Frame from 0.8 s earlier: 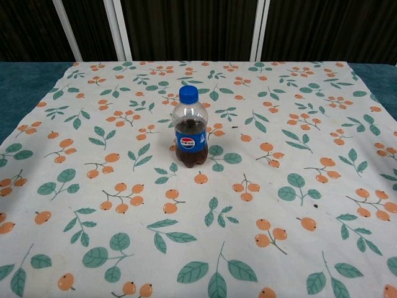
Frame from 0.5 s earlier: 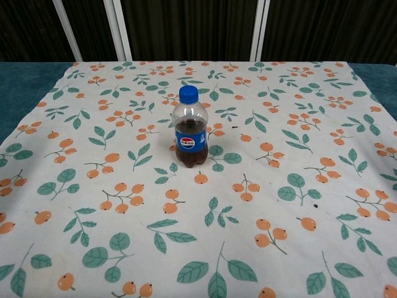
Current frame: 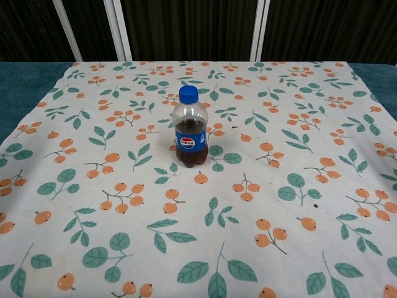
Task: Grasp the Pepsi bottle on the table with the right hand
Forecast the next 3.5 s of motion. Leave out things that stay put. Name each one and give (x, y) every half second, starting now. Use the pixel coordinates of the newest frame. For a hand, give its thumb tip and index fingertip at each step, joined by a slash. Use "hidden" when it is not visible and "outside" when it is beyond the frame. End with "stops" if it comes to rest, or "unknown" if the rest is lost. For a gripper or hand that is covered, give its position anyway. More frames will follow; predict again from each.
right robot hand: outside outside (373, 145)/(354, 71) (314, 146)/(302, 82) (247, 154)/(243, 100) (215, 156)/(212, 111) (194, 153)/(192, 117) (189, 145)/(191, 112)

